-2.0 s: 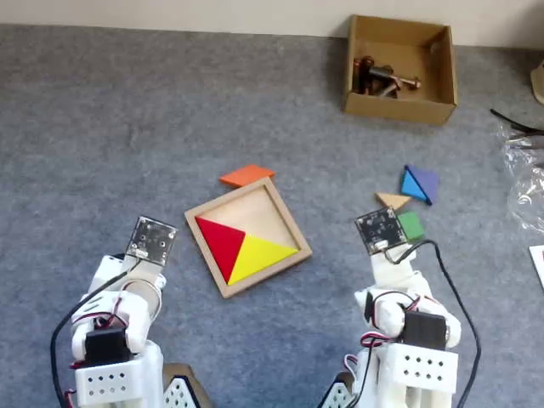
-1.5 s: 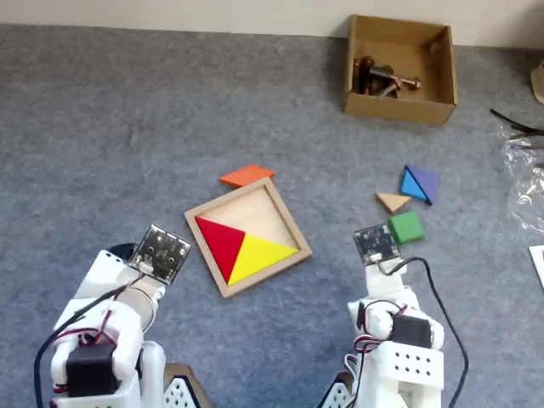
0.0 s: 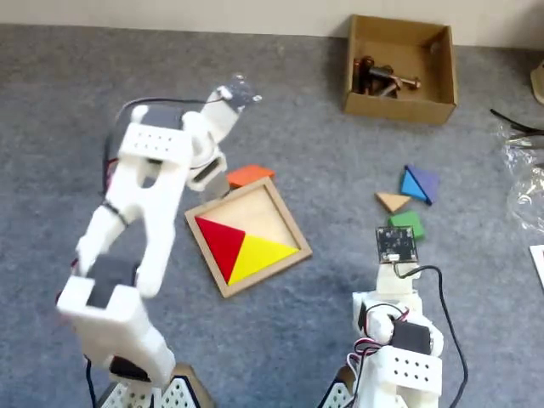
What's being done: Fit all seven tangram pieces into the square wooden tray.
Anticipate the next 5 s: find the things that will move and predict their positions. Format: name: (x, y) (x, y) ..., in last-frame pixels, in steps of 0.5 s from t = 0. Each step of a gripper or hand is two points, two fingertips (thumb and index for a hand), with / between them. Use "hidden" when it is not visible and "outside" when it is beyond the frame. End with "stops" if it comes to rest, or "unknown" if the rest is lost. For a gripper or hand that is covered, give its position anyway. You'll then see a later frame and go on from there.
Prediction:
left gripper: (221, 198)/(207, 186) (231, 186)/(216, 173) (237, 178)/(220, 166) (241, 178)/(220, 168) (252, 194)/(232, 180) (261, 198)/(239, 181) (267, 194)/(243, 176) (272, 195)/(245, 175) (271, 209)/(242, 187) (254, 194)/(226, 174) (226, 174)/(198, 159)

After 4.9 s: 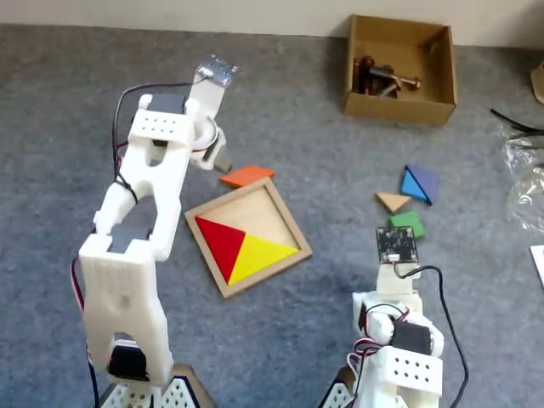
square wooden tray: (247, 235) (247, 235) (253, 240) (259, 246) stops
large red triangle piece: (223, 245) (223, 245) (227, 248) (233, 252) stops
large yellow triangle piece: (258, 256) (258, 256) (262, 261) (267, 268) stops
left gripper: (228, 173)/(200, 156) (219, 182)/(191, 167) (225, 192)/(199, 175) (236, 202)/(212, 182) (249, 198)/(224, 175) (256, 195)/(233, 172) (261, 193)/(238, 170) (259, 193)/(239, 171) (258, 194)/(241, 173) (251, 187)/(237, 171) (225, 169)/(213, 157)

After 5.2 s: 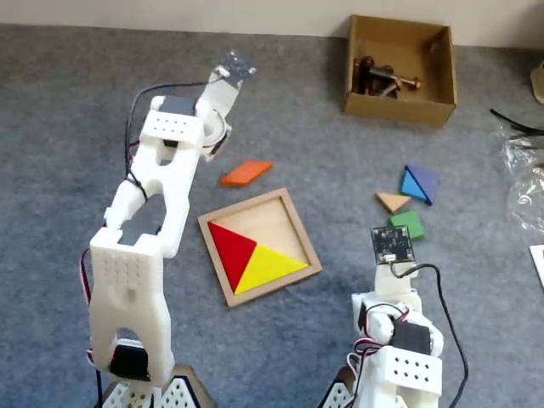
left gripper: (210, 160)/(199, 150) (216, 163)/(206, 153) (217, 161)/(208, 153) (230, 168)/(221, 159) (243, 175)/(234, 165) (256, 181)/(246, 170) (263, 183)/(253, 173) (270, 186)/(260, 175) (271, 188)/(262, 177) (258, 189)/(248, 178) (242, 184)/(232, 174)

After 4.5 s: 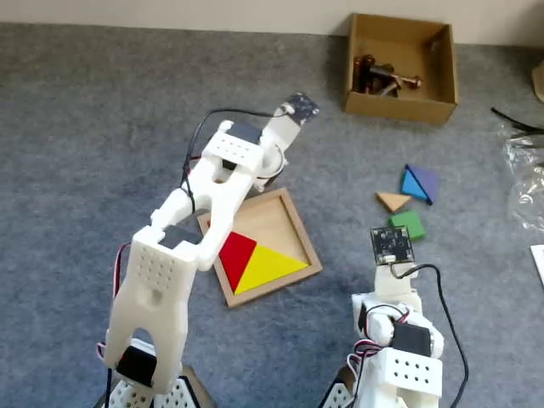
left gripper: (258, 189)/(248, 178) (242, 184)/(232, 174) (226, 180)/(216, 171) (205, 167)/(193, 160) (165, 161)/(156, 150) (163, 161)/(157, 144) (181, 182)/(179, 154) (193, 195)/(193, 160) (195, 194)/(196, 158) (194, 186)/(193, 153) (192, 178)/(191, 148)

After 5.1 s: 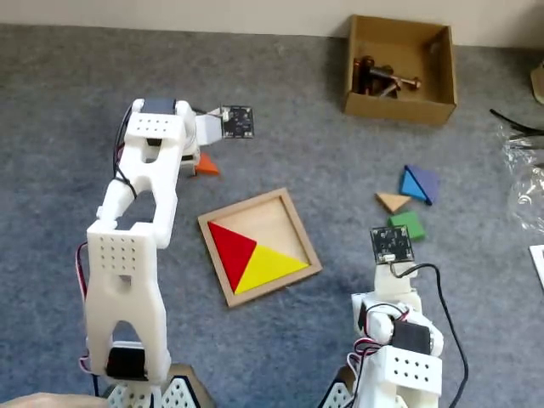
orange parallelogram piece: (198, 163) (197, 153) (196, 143) (196, 135) hidden (184, 139) (189, 136) (205, 142) (255, 184) (262, 208) hidden
left gripper: (192, 176)/(190, 147) (192, 166)/(190, 139) (192, 156)/(190, 131) (192, 148)/(190, 125) (191, 145)/(190, 125) (180, 150)/(178, 130) (185, 146)/(183, 126) (200, 153)/(200, 132) (249, 195)/(251, 174) (255, 218)/(257, 198) (255, 226)/(256, 206)
human hand: (85, 406)/(105, 403) (84, 406)/(105, 403) (84, 406)/(104, 402) (82, 406)/(102, 402) (70, 406)/(87, 401) outside outside outside outside outside outside

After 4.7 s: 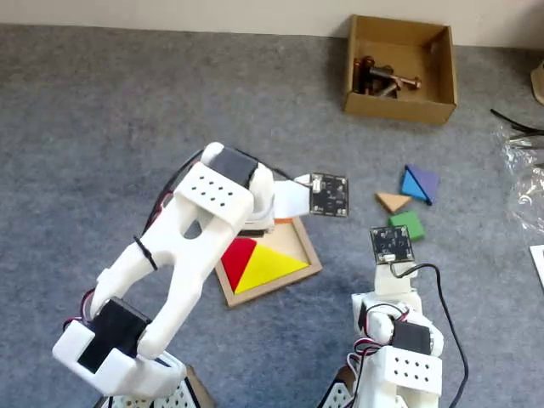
left gripper: (258, 228)/(259, 207) (253, 224)/(253, 204) (248, 221)/(247, 201) (243, 218)/(241, 198) (242, 219)/(239, 199) (241, 220)/(238, 200) (240, 221)/(237, 202) (239, 224)/(235, 205) (238, 227)/(234, 208) (249, 239)/(246, 219) (245, 238)/(242, 218)

